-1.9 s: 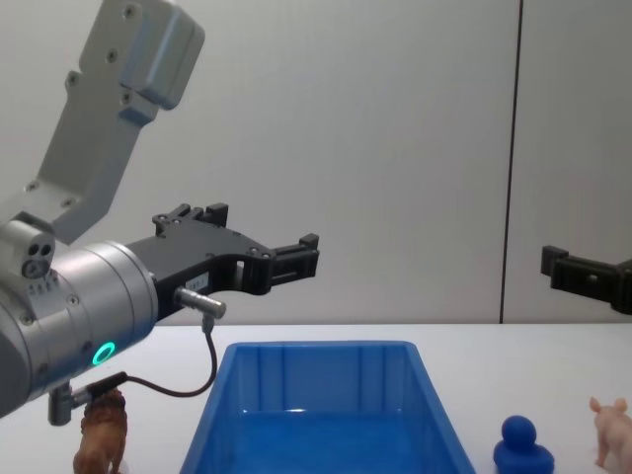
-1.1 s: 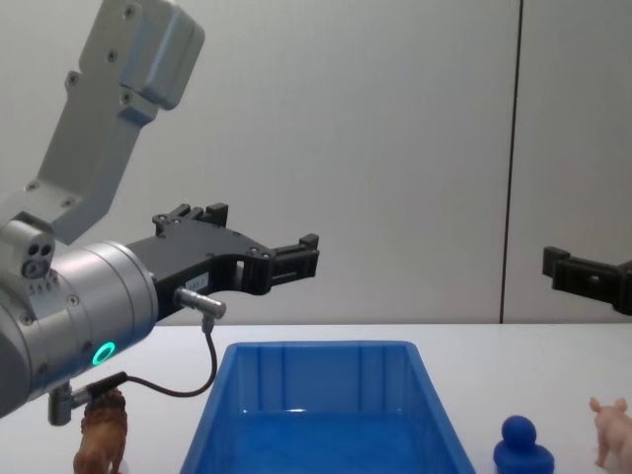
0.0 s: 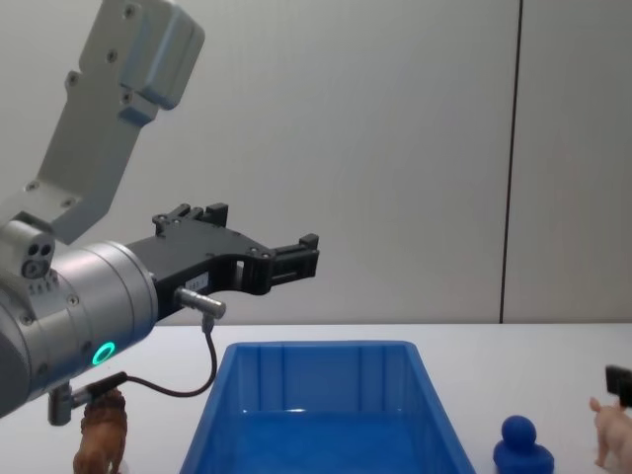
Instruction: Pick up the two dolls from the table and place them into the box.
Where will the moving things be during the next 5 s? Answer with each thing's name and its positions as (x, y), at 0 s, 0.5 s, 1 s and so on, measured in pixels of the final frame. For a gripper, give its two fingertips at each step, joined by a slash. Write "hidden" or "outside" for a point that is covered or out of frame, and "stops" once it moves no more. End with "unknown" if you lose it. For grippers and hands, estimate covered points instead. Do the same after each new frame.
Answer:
pink toy pig: (619, 437) (618, 436) (618, 435) (611, 425) (567, 361) (522, 298) (378, 388) (279, 459) (281, 466) stops
right gripper: (613, 379)/(630, 365) (614, 409)/(630, 395) (615, 438)/(630, 425) (610, 455)/(627, 442) (560, 391)/(586, 379) (511, 326)/(545, 315) (422, 322)/(470, 309) (370, 322)/(432, 307) (401, 336)/(472, 320) (446, 377)/(518, 362) (491, 419)/(564, 404)

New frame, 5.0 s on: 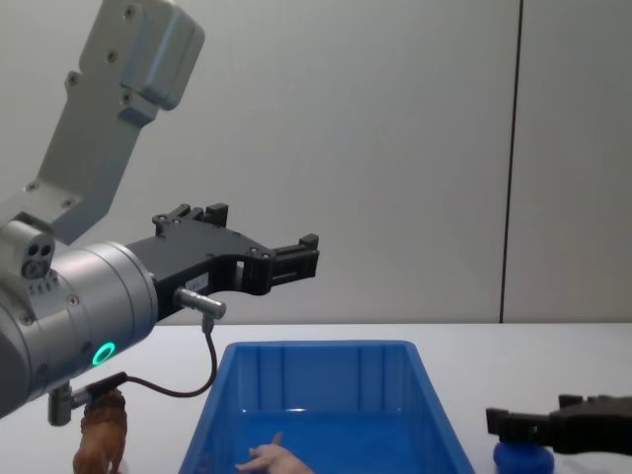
blue rubber duck: (522, 450) (518, 433) (514, 415) (498, 384) (432, 343) (360, 440) (295, 427) (292, 419) stops
left gripper: (219, 214)/(311, 246) (219, 214)/(311, 246) (219, 214)/(311, 246) (219, 214)/(311, 246) (219, 214)/(311, 246) (219, 214)/(311, 246) (219, 214)/(311, 246) (218, 215)/(310, 247) (175, 225)/(267, 261) (102, 274)/(197, 313) (59, 347)/(154, 386)
right gripper: (494, 422)/(567, 407) (496, 411)/(554, 398) (498, 400)/(541, 390) (488, 374)/(518, 367) (425, 307)/(457, 300) (373, 307)/(414, 297) (405, 307)/(471, 292) (460, 315)/(530, 298) (486, 319)/(556, 301) (495, 321)/(565, 302) (498, 321)/(567, 302)

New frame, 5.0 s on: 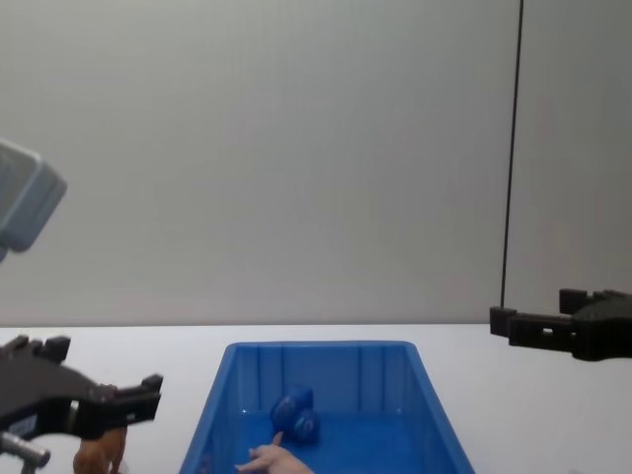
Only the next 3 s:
pink toy pig: (281, 466) (281, 466) (281, 466) (281, 466) (287, 467) (301, 469) (315, 471)
blue rubber duck: (294, 415) (295, 415) (295, 415) (295, 415) (292, 415) (285, 414) (278, 414)
brown toy lion: (102, 436) (102, 436) (102, 436) (124, 384) (163, 367) (227, 403) (290, 439)
left gripper: (59, 347)/(154, 386) (52, 403)/(145, 442) (70, 441)/(135, 468) (90, 390)/(138, 409) (128, 339)/(172, 357) (191, 289)/(253, 315) (254, 239)/(334, 273)

